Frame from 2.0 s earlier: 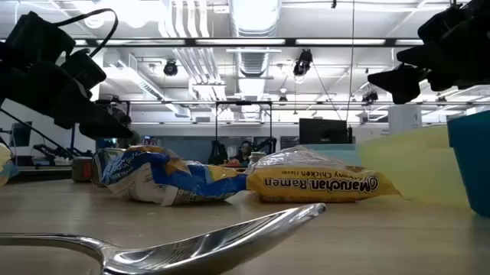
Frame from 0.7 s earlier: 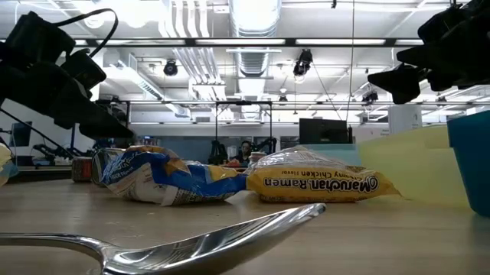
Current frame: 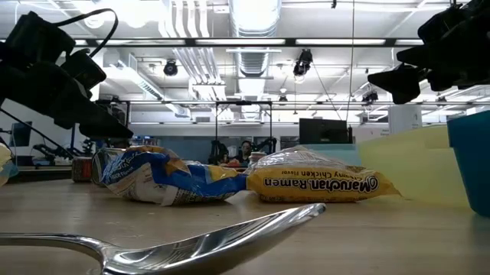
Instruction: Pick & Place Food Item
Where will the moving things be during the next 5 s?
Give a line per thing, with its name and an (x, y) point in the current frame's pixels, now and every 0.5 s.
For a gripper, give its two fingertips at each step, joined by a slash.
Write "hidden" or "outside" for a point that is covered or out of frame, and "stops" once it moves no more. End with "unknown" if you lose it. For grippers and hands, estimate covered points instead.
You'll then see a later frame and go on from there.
robot's left gripper: (131, 137)/(115, 125) (131, 137)/(115, 125) (131, 137)/(115, 125) (147, 86)/(136, 56) (145, 35)/outside (145, 28)/outside (141, 38)/outside (137, 48)/(139, 8) stops
robot's right gripper: (395, 58)/(368, 79) (395, 58)/(368, 79) (392, 41)/(366, 65) (376, 4)/(357, 38) outside outside/(328, 14) outside/(293, 25) (262, 52)/(268, 70) (253, 108)/(258, 113) (252, 149)/(262, 149) (248, 150)/(257, 150)

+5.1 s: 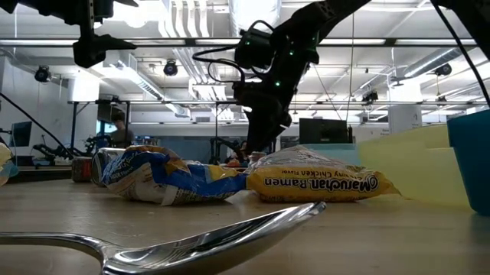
small glass jar: (258, 163) (258, 163) (258, 163) (259, 163) (259, 163) (259, 163) hidden hidden (277, 119) (325, 128) hidden
robot's right gripper: (249, 151)/(257, 151) (253, 152)/(255, 152) (250, 150)/(255, 153) (253, 154)/(259, 153) (250, 146)/(257, 149) (253, 154)/(259, 154) (257, 163)/(260, 161) (257, 157)/(260, 157) (278, 107)/(283, 111) (335, 122)/(342, 126) (376, 148)/(385, 149)

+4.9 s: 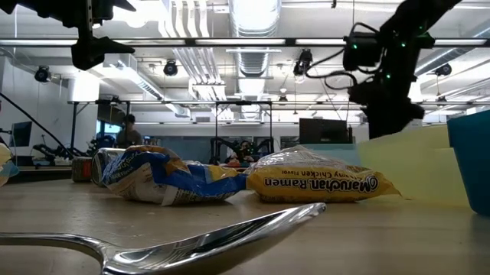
robot's left gripper: (134, 52)/(137, 13) (135, 52)/(137, 13) (135, 53)/(138, 14) (133, 54)/(138, 15) (121, 91)/(135, 55) (121, 98)/(139, 67) (121, 95)/(140, 84) (126, 131)/(154, 126) (125, 155)/(155, 153) (115, 164)/(145, 163) (113, 173)/(143, 173)
robot's right gripper: (374, 146)/(383, 148) (385, 159)/(396, 158) (386, 165)/(403, 162) (372, 156)/(393, 154) (344, 123)/(362, 127) (341, 120)/(359, 125) (340, 119)/(358, 124) (337, 117)/(354, 123) (324, 108)/(340, 117) (322, 101)/(336, 112) (320, 97)/(334, 109)

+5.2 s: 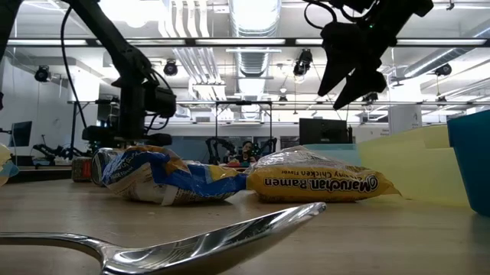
orange-handled spoon: hidden hidden hidden hidden hidden (199, 88) (214, 56) (229, 23) (230, 16) (230, 9) (230, 7)
robot's left gripper: (112, 173)/(142, 173) (122, 174)/(139, 173) (119, 179)/(135, 178) (131, 178)/(132, 178) (142, 171)/(143, 170) (183, 117)/(184, 117) (226, 38)/(226, 37) (230, 27)/(230, 25) (231, 17)/(231, 16) (233, 10)/(233, 8) (233, 10)/(233, 8)
robot's right gripper: (320, 95)/(334, 108) (321, 90)/(334, 104) (321, 87)/(335, 102) (321, 87)/(335, 102) (321, 87)/(335, 101) (293, 51)/(308, 78) (265, 6)/(275, 41) outside/(248, 34) (228, 7)/(235, 27) (228, 5)/(235, 24) (228, 6)/(233, 21)

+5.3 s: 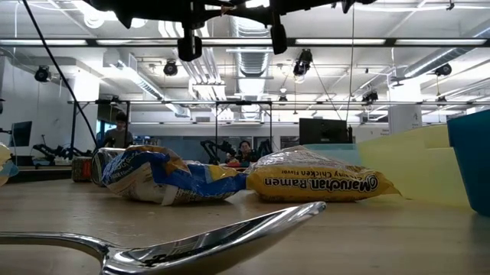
orange-handled spoon: (230, 6) (238, 7) (261, 11) (319, 24) (412, 53) (445, 101) hidden hidden hidden hidden hidden
robot's left gripper: (233, 9)/(233, 8) (233, 11)/(233, 6) (232, 23)/outside (220, 48)/(226, 18) (213, 35)/(217, 6) (198, 45)/(204, 18) (198, 46)/(204, 18) (198, 46)/(204, 18) stops
robot's right gripper: (225, 6)/(226, 10) (224, 6)/(224, 6) (237, 4)/(237, 4) (305, 21)/(305, 22) (387, 61)/(387, 61) (449, 108)/(448, 108) (449, 149)/(449, 149) (442, 182)/(442, 182) (439, 190)/(438, 189) (446, 194)/(433, 187) (432, 159)/(420, 157)

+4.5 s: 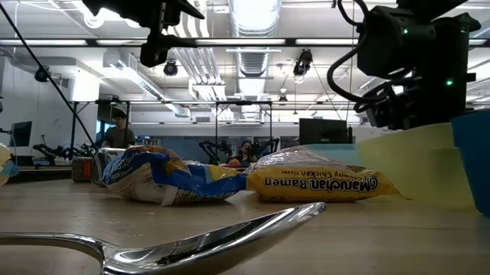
yellow Maruchan ramen packet: (320, 176) (320, 176) (320, 176) (320, 176) (320, 176) (320, 176) (320, 176) (320, 175) (319, 173) (308, 165) (296, 140)
robot's left gripper: (197, 46)/(203, 19) (195, 48)/(201, 21) (187, 47)/(192, 17) (166, 72)/(179, 46) (152, 56)/(161, 29) (130, 61)/(136, 32) (129, 51)/(132, 20) stops
robot's right gripper: (447, 194)/(432, 187) (431, 153)/(420, 152) (384, 49)/(380, 70) (335, 46)/(331, 69) (274, 94)/(288, 113) (228, 131)/(249, 144) (237, 154)/(257, 162) (246, 181)/(267, 186) (255, 184)/(257, 184) (253, 167)/(253, 167) (255, 108)/(255, 108)

